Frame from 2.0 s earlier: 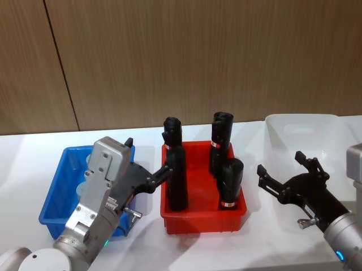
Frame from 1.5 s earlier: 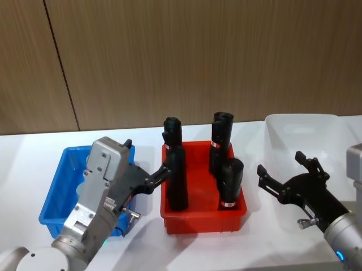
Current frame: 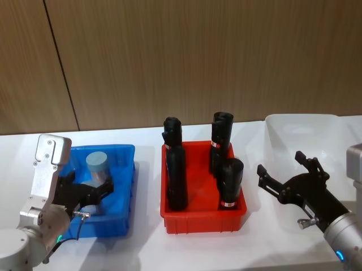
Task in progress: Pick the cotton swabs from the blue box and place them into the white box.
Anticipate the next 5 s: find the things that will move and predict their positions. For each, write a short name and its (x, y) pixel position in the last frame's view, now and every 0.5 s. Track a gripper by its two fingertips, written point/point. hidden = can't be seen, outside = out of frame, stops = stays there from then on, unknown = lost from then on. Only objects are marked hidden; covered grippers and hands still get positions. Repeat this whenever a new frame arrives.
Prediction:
cotton swab jar with blue lid: (90, 197) (91, 197) (91, 197) (91, 196) (92, 189) (93, 181) (106, 173) (122, 166) (140, 168) (159, 177) (176, 185)
robot's left gripper: (74, 178)/(108, 183) (73, 186)/(107, 189) (70, 190)/(103, 193) (72, 195)/(104, 197) (79, 195)/(100, 196) (80, 179)/(102, 182) (91, 158)/(113, 165) (110, 152)/(130, 162) (133, 156)/(150, 170) (155, 164)/(169, 181) (170, 171)/(181, 190)

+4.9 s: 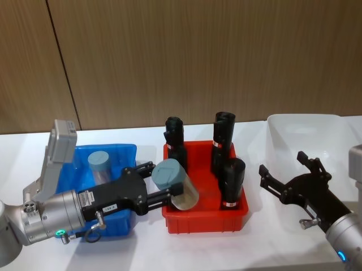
cotton swab jar with blue lid: (175, 184) (178, 188) (180, 190) (181, 191) (182, 191) (182, 191) (182, 191) (181, 191) (181, 191) (179, 190) (184, 187)
robot's left gripper: (168, 170)/(179, 189) (174, 174)/(184, 193) (176, 175)/(186, 195) (176, 176)/(186, 195) (176, 176)/(186, 195) (176, 176)/(186, 195) (176, 176)/(186, 195) (176, 176)/(186, 195) (176, 176)/(186, 195) (176, 175)/(186, 196) (173, 171)/(188, 201)
robot's right gripper: (260, 167)/(296, 154) (260, 167)/(296, 154) (252, 172)/(286, 156) (237, 187)/(266, 165) (216, 205)/(240, 177) (200, 213)/(221, 181) (187, 216)/(208, 182) (177, 219)/(197, 185) (172, 214)/(189, 186) (171, 210)/(185, 188) (172, 207)/(185, 186)

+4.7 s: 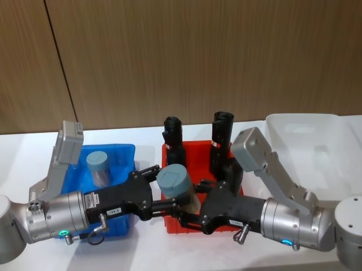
cotton swab jar with blue lid: (178, 190) (188, 186) (224, 173) (270, 152) (304, 137) (320, 154) (328, 189) (321, 191) (326, 189) stops
robot's left gripper: (175, 174)/(187, 198) (173, 171)/(188, 201) (173, 171)/(188, 201) (173, 171)/(188, 201) (173, 171)/(188, 201) (173, 171)/(188, 201) (173, 171)/(188, 201) (172, 169)/(191, 197) (168, 165)/(192, 190) (161, 160)/(189, 183) (152, 154)/(183, 176)
robot's right gripper: (170, 209)/(184, 187) (178, 204)/(192, 183) (213, 190)/(228, 172) (257, 166)/(274, 152) (291, 146)/(310, 137) (308, 144)/(332, 138) (306, 145)/(338, 138) (292, 152)/(324, 143) (276, 160)/(309, 148) (263, 166)/(298, 153) (260, 167)/(296, 154)

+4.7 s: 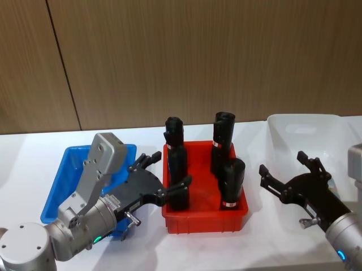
black roll of garbage bags: (232, 185) (231, 185) (230, 185) (230, 185) (231, 185) (232, 185) (231, 185) (230, 185) (230, 185) (227, 185) (245, 157)
robot's left gripper: (158, 158)/(187, 180) (147, 152)/(180, 172) (135, 146)/(171, 164) (131, 144)/(167, 161) stops
robot's right gripper: (260, 166)/(297, 153) (260, 167)/(296, 153) (260, 167)/(297, 154) (260, 167)/(296, 154) (257, 169)/(292, 155) (247, 177)/(279, 161) (232, 182)/(262, 164) (220, 181)/(248, 162) (212, 177)/(238, 160) (214, 171)/(229, 161) (214, 158)/(230, 148)

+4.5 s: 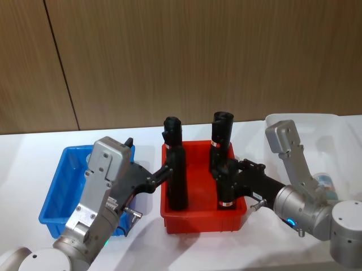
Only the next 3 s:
black roll of garbage bags: (227, 185) (245, 157) (263, 129) (286, 102) (307, 102) (304, 121) (305, 151)
robot's right gripper: (214, 171)/(229, 161) (214, 158)/(230, 148) (237, 113)/(254, 104) (278, 79)/(297, 71) (297, 80)/(316, 73) (294, 100)/(312, 93) (288, 109)/(316, 99)

